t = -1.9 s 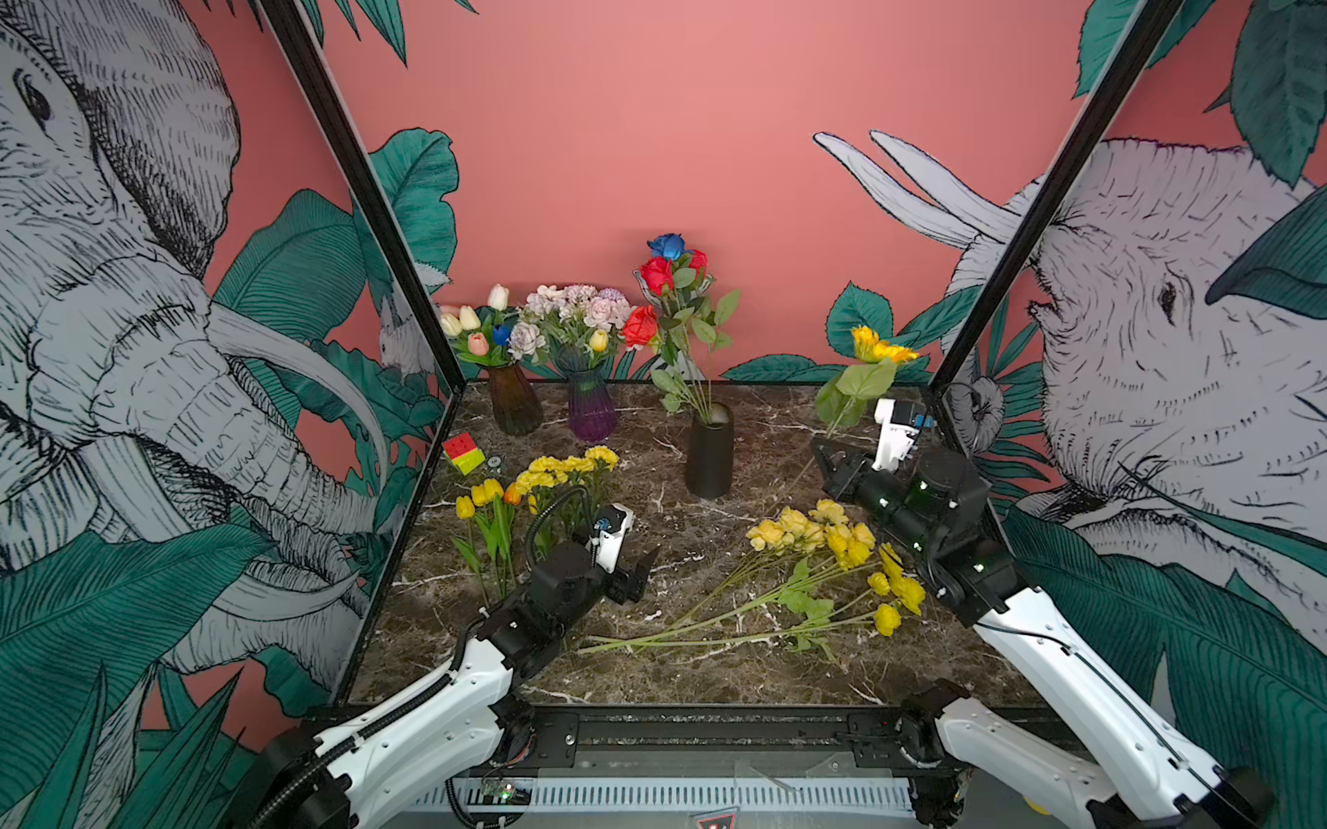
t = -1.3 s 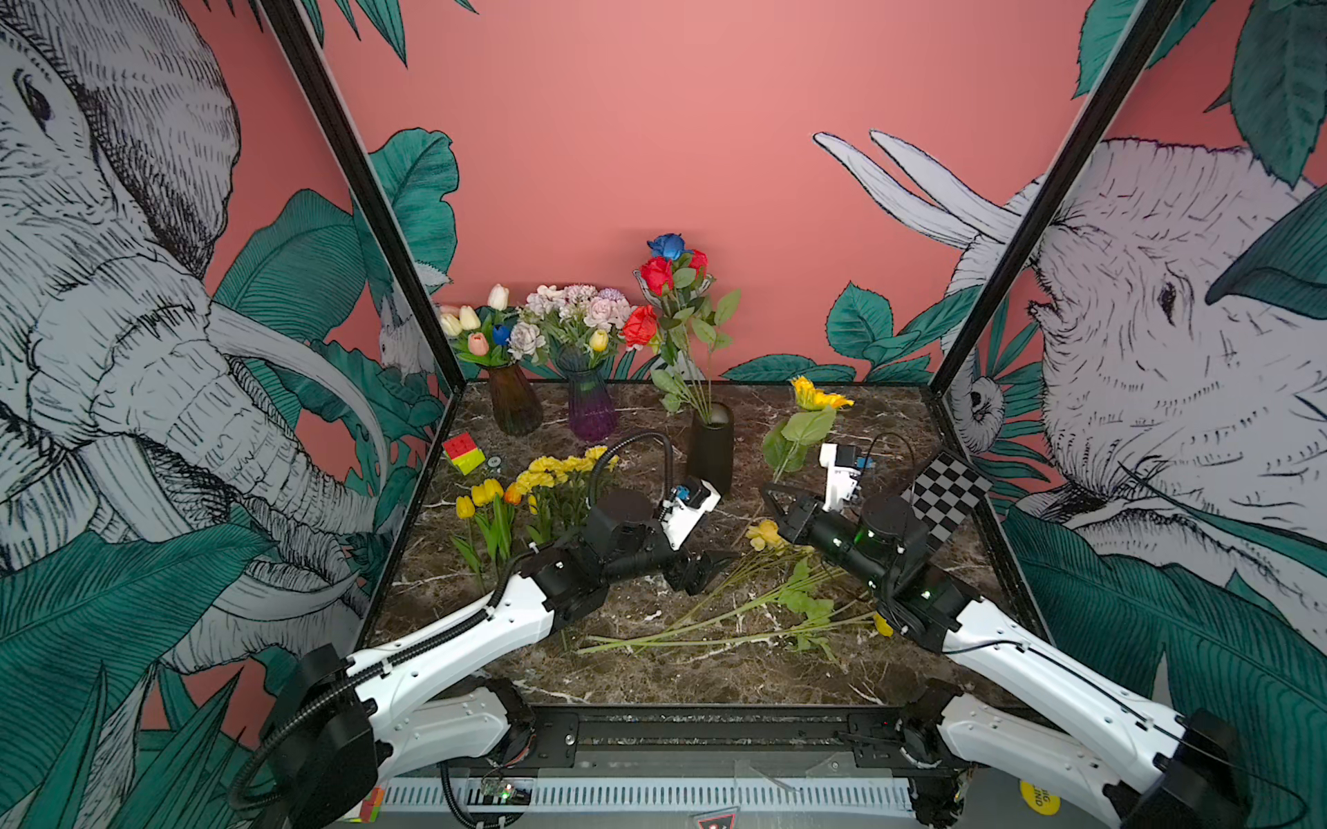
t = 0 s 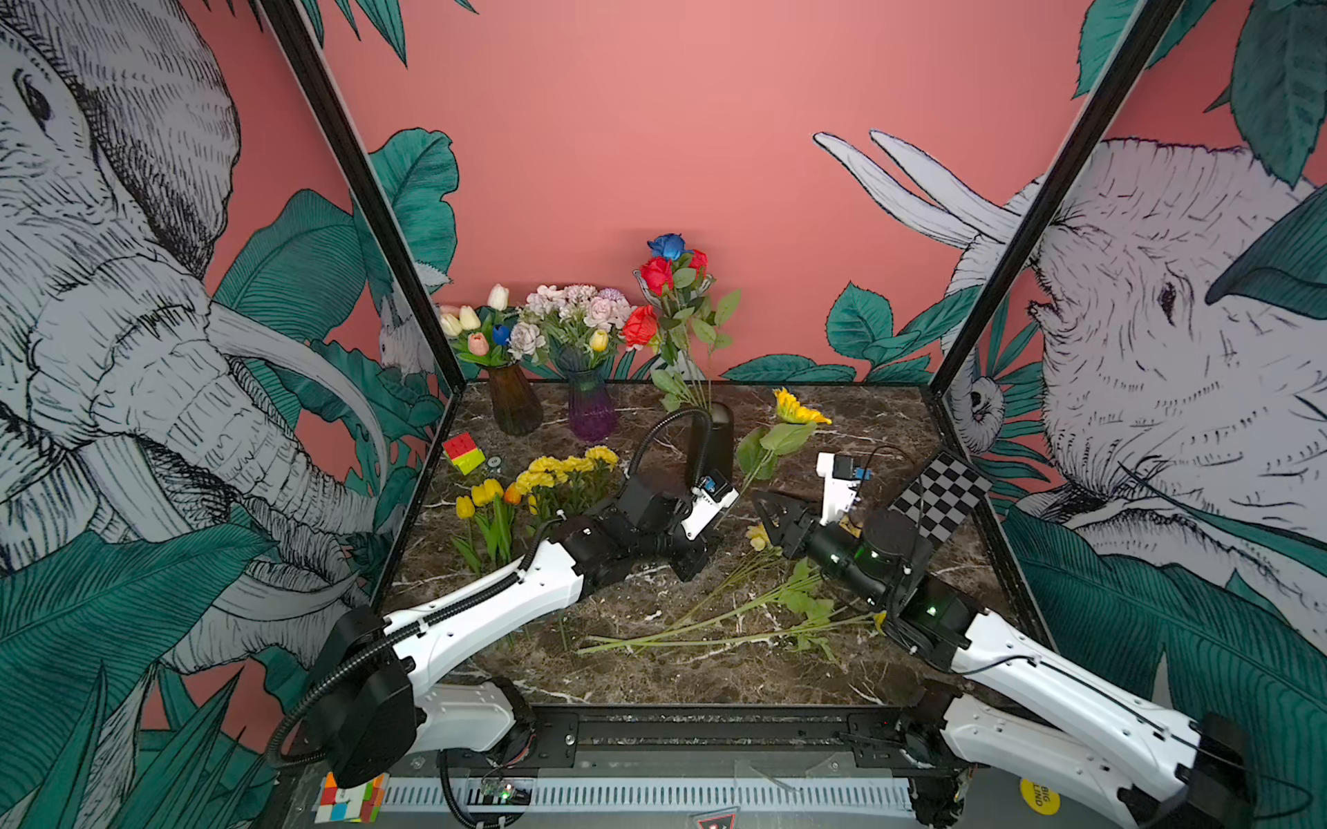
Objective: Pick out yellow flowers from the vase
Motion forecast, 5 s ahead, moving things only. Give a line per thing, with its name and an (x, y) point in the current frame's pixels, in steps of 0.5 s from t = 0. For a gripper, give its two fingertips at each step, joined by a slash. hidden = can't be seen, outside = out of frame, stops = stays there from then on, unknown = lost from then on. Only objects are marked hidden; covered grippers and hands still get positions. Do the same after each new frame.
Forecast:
yellow sunflower with leafy stem: (775, 446) (751, 462) (774, 507) (797, 551) (809, 582) (805, 593) stops
dark vase with roses: (709, 450) (709, 450) (709, 450) (709, 450) (709, 450) (709, 450) (709, 450) (709, 450) (709, 450) (705, 448) (674, 423)
robot's left gripper: (722, 538)/(722, 539) (690, 545)/(690, 545) (716, 585)/(717, 586) (734, 613)/(735, 614) (732, 607)/(735, 617) (706, 539)/(722, 567) (660, 447)/(704, 470) (688, 409)/(731, 427) (697, 413)/(736, 426) (695, 409)/(730, 421) (659, 385)/(693, 396)
robot's right gripper: (753, 493)/(765, 492) (868, 481)/(895, 477) (939, 487)/(975, 489) (880, 491)/(916, 492) (871, 491)/(908, 492) (864, 489)/(901, 489) (849, 490)/(888, 489) (829, 502)/(874, 500) stops

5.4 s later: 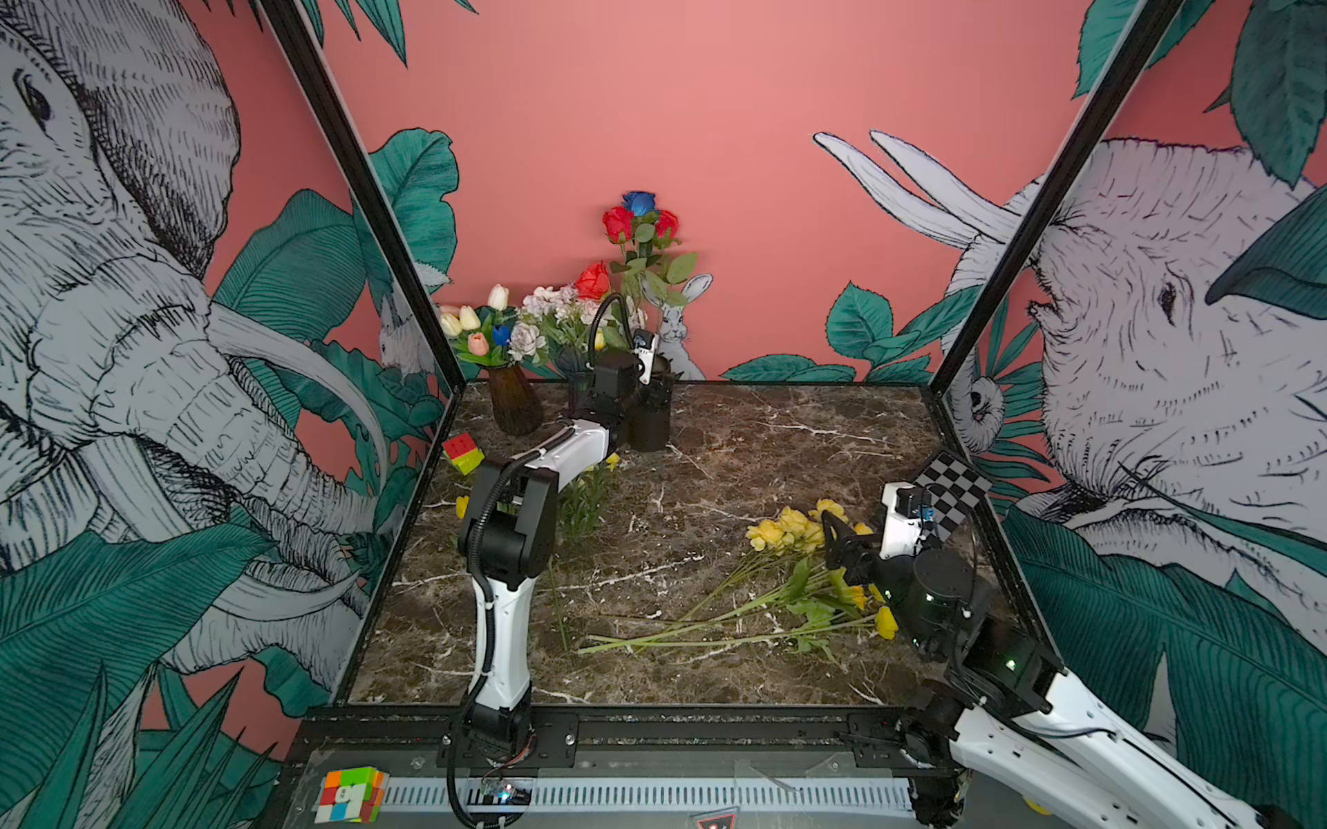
robot's left gripper: (637, 365)/(670, 375) (625, 372)/(660, 380) (616, 379)/(658, 389) (598, 399)/(643, 409) (499, 469)/(555, 462) (500, 503)/(551, 505) (505, 494)/(555, 495) (512, 490)/(561, 492) (513, 490)/(562, 492) (513, 490)/(562, 492) (524, 501)/(572, 508)
robot's right gripper: (823, 510)/(869, 507) (816, 510)/(863, 506) (815, 508)/(862, 504) (821, 507)/(869, 501) (837, 497)/(897, 488) (856, 509)/(915, 506) (857, 508)/(910, 509) (863, 487)/(914, 492) (864, 491)/(914, 498) (864, 492)/(914, 498) (862, 510)/(913, 515)

